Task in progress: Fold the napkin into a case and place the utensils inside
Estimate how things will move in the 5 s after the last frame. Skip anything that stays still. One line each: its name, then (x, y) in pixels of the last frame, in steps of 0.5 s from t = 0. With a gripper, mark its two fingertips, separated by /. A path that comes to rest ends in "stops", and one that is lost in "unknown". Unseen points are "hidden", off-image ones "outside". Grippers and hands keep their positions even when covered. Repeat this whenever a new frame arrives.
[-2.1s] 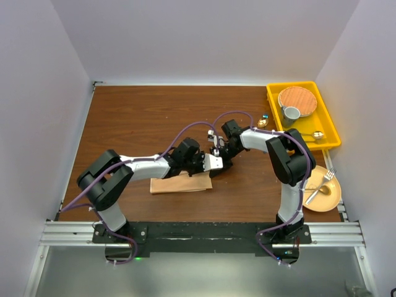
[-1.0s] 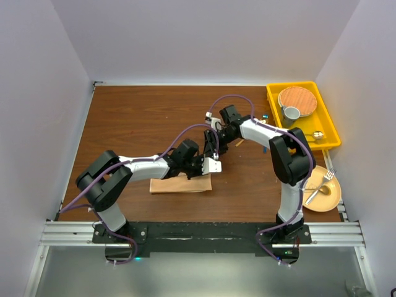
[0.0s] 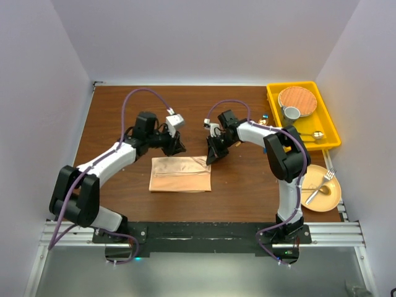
robot's left gripper: (184, 147)/(186, 150) (174, 156)/(176, 155) (161, 158)/(165, 154) (179, 156)/(184, 154) (158, 160)/(160, 157) (193, 155)/(193, 155) (196, 160)/(196, 160) (196, 161)/(196, 161) (196, 161)/(196, 161) (197, 159)/(198, 159) (201, 158)/(201, 158)

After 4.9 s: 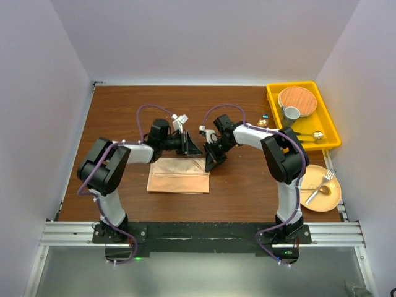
robot's left gripper: (201, 153)/(202, 153) (200, 162)/(200, 162) (201, 161)/(201, 161) (199, 161)/(201, 161) (176, 172)/(178, 172) (173, 159)/(175, 170) (182, 191)/(181, 199) (185, 191)/(185, 192) (187, 185)/(187, 185) (186, 189)/(185, 196) (188, 191)/(188, 191)
robot's right gripper: (206, 171)/(206, 171) (205, 170)/(208, 169) (199, 162)/(201, 162) (203, 173)/(205, 173) stops

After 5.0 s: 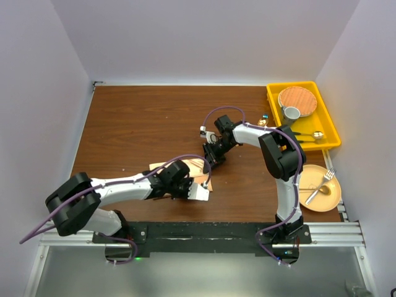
robot's left gripper: (188, 191)/(188, 191) (188, 178)/(188, 178) (187, 163)/(187, 163) (186, 165)/(186, 165) (186, 168)/(186, 168) (186, 169)/(186, 169) (186, 169)/(186, 169) (186, 169)/(186, 169) (177, 158)/(178, 158) (151, 141)/(155, 147) (170, 160)/(171, 170)
robot's right gripper: (205, 172)/(206, 172) (205, 172)/(206, 172) (205, 172)/(206, 172) (204, 170)/(206, 169) (201, 157)/(208, 153) (196, 159)/(201, 151) (195, 168)/(195, 160) (197, 166)/(197, 166) (198, 166)/(198, 166) (198, 167)/(198, 167) (198, 169)/(198, 169)

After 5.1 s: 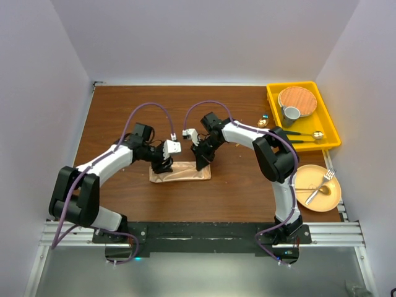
robot's left gripper: (172, 160)/(173, 170) (177, 167)/(177, 173) (177, 171)/(177, 175) (178, 174)/(178, 177) (179, 174)/(179, 174) (178, 176)/(178, 176) (178, 175)/(178, 175) (178, 167)/(178, 167) (176, 167)/(176, 167) (177, 167)/(177, 167) (176, 170)/(176, 170)
robot's right gripper: (198, 169)/(198, 169) (198, 171)/(198, 171) (198, 173)/(198, 173) (200, 176)/(200, 176) (200, 178)/(201, 177) (192, 167)/(193, 165) (193, 172)/(193, 172) (193, 172)/(193, 172) (193, 169)/(193, 169) (187, 162)/(188, 160) (185, 163)/(187, 161)

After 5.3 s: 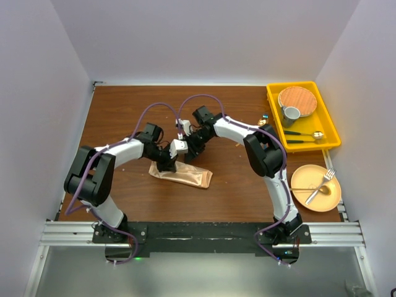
peach cloth napkin: (180, 173) (181, 172) (181, 170) (183, 168) (186, 165) (188, 164) (189, 164) (189, 164) (186, 164) (182, 164) (180, 165)
robot's left gripper: (176, 170)/(176, 170) (177, 165)/(177, 165) (178, 164)/(178, 164) (179, 163)/(179, 163) (182, 160)/(182, 160) (183, 160)/(183, 160) (180, 158)/(182, 160) (192, 175)/(194, 177) (185, 174)/(187, 173) (170, 170)/(171, 169) (186, 161)/(186, 161)
robot's right gripper: (185, 163)/(187, 161) (185, 164)/(185, 164) (184, 163)/(184, 163) (196, 145)/(200, 143) (191, 150)/(196, 146) (188, 164)/(192, 163) (194, 166)/(196, 166) stops

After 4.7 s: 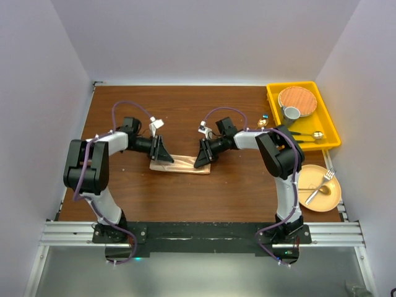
peach cloth napkin: (180, 164) (180, 166) (179, 167) (178, 168) (177, 168) (176, 166) (176, 166) (175, 167) (175, 167) (174, 169) (173, 171)
robot's left gripper: (172, 160)/(174, 161) (183, 168)/(183, 168) (182, 169)/(182, 169) (181, 169)/(181, 169) (180, 167)/(182, 168) (182, 149)/(184, 155) (189, 150)/(191, 157) (191, 150)/(193, 157) (193, 152)/(194, 156) (195, 156)/(195, 156) (194, 164)/(194, 164)
robot's right gripper: (195, 167)/(197, 167) (194, 167)/(195, 167) (190, 175)/(193, 175) (195, 172)/(197, 173) (199, 152)/(205, 151) (198, 150)/(204, 149) (198, 151)/(202, 150) (197, 150)/(199, 150) (198, 150)/(198, 150) (197, 150)/(198, 150) (196, 155)/(197, 155)

